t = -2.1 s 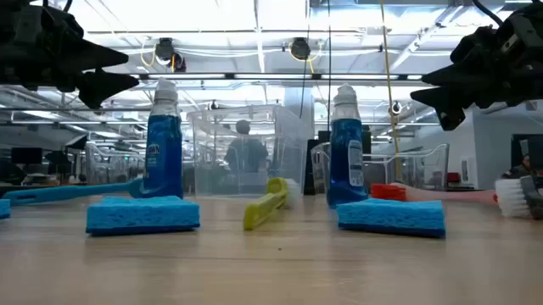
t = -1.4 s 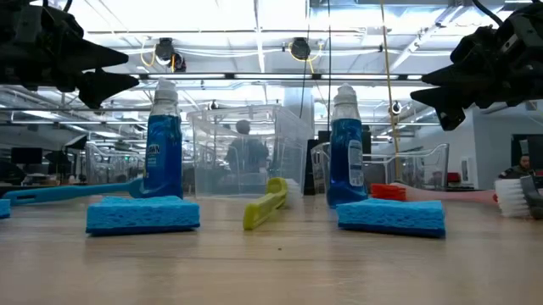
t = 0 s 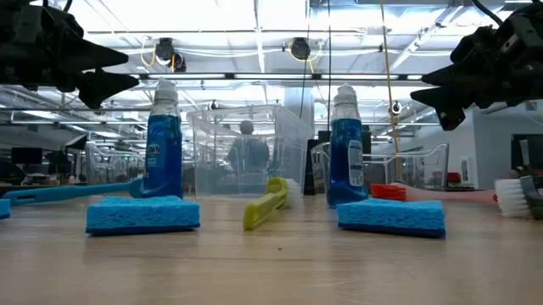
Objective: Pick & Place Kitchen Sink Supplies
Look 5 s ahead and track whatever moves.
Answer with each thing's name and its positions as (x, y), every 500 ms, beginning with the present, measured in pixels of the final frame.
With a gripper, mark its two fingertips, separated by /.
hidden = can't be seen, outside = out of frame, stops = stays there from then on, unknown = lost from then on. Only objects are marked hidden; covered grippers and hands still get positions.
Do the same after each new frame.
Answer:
robot's left gripper: (139, 81)/(126, 59) (139, 81)/(126, 59) (139, 81)/(126, 59) (139, 81)/(126, 59) (139, 81)/(126, 59) (139, 81)/(126, 59) (139, 81)/(126, 59) (139, 80)/(126, 59) (138, 58)/(123, 27) (150, 30)/outside (183, 38)/(177, 9)
robot's right gripper: (426, 96)/(418, 110) (426, 96)/(418, 110) (426, 96)/(417, 110) (426, 96)/(417, 110) (426, 96)/(417, 110) (417, 81)/(411, 97) (417, 68)/(410, 84) (417, 68)/(410, 84) (417, 69)/(410, 85) (412, 72)/(407, 88) (412, 74)/(407, 89)

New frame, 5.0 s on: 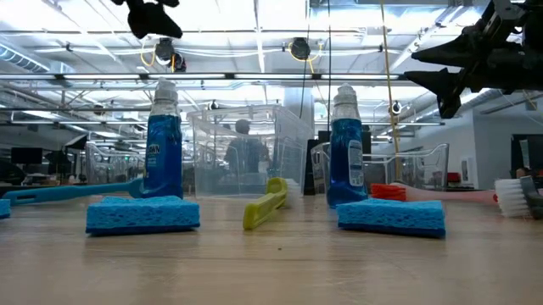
blue dish soap bottle: (163, 146) (163, 146) (163, 146) (163, 146) (163, 146) (164, 146) (166, 146) (167, 146) (169, 146) (175, 145) (175, 136)
robot's left gripper: (183, 38)/(177, 9) (178, 57)/(171, 29) (177, 63)/(180, 42) (161, 79)/(163, 59) (161, 84)/(152, 72) (164, 106)/(149, 99) (177, 107)/(165, 107) (179, 113)/(165, 115) (183, 112)/(171, 113) (179, 112)/(173, 113) (181, 106)/(174, 102)

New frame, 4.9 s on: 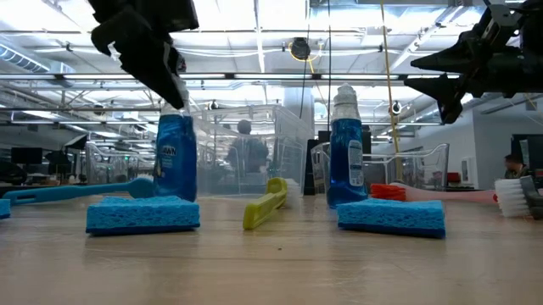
blue dish soap bottle: (176, 143) (174, 108) (236, 48) (275, 22) (283, 22) (283, 23) (283, 23) (283, 23) (285, 23) (288, 19) (296, 27)
robot's left gripper: (181, 110)/(175, 109) (193, 67)/(188, 55) outside outside outside outside outside outside outside outside outside
robot's right gripper: (412, 80)/(408, 95) (414, 53)/(408, 70) (414, 13)/(406, 30) outside outside outside outside outside outside outside outside/(278, 7)

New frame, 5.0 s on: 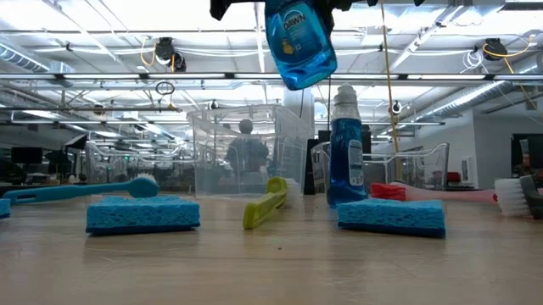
blue dish soap bottle: (296, 27) (295, 28) (295, 31) (298, 36) (307, 22) (342, 39) (366, 69) (378, 104) (395, 136) (405, 150) (406, 152)
robot's left gripper: outside outside outside outside (238, 2)/outside (210, 12)/outside (189, 20)/outside (181, 15)/outside (177, 18)/outside (175, 22)/outside (175, 23)/outside
robot's right gripper: outside/(278, 7) outside/(279, 7) outside/(280, 8) outside/(281, 20) outside (338, 10)/(342, 19) (351, 52)/(359, 55) (363, 81)/(372, 84) (380, 115)/(391, 117) (390, 129)/(400, 131) (391, 132)/(401, 134)

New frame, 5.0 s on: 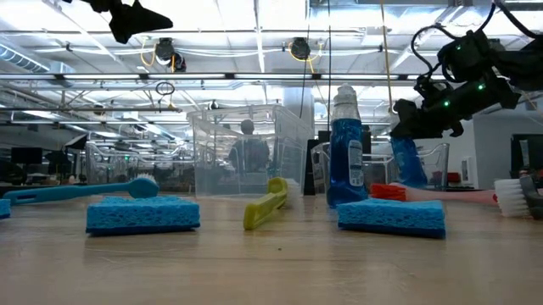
robot's left gripper: (175, 23)/outside (175, 22)/outside (175, 21)/outside (175, 22)/outside (175, 22)/outside (148, 16)/outside (29, 50)/(39, 23) outside outside outside outside
robot's right gripper: (391, 132)/(401, 134) (388, 135)/(398, 137) (388, 135)/(399, 137) (388, 118)/(399, 121) (386, 62)/(390, 75) (396, 30)/(391, 49) stops

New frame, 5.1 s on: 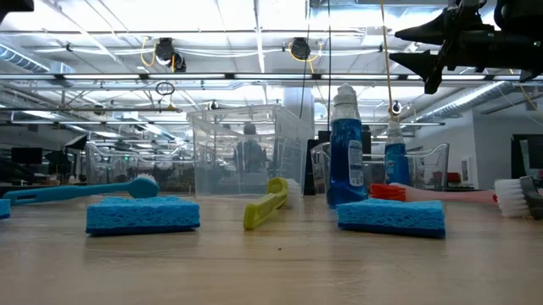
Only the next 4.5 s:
blue dish soap bottle: hidden hidden hidden hidden hidden (25, 85) (123, 87) (213, 76) (269, 59) (280, 55)
robot's left gripper: outside outside outside outside outside (15, 56)/(3, 41) (134, 58)/(129, 46) (213, 49)/(214, 38) (258, 35)/(261, 23) (263, 31)/(267, 19)
robot's right gripper: (395, 34)/(390, 53) (395, 34)/(390, 53) (395, 34)/(390, 53) (395, 34)/(390, 53) (395, 34)/(390, 53) (395, 33)/(390, 53) (383, 13)/(374, 36) outside/(340, 9) outside/(310, 17) outside/(287, 27)

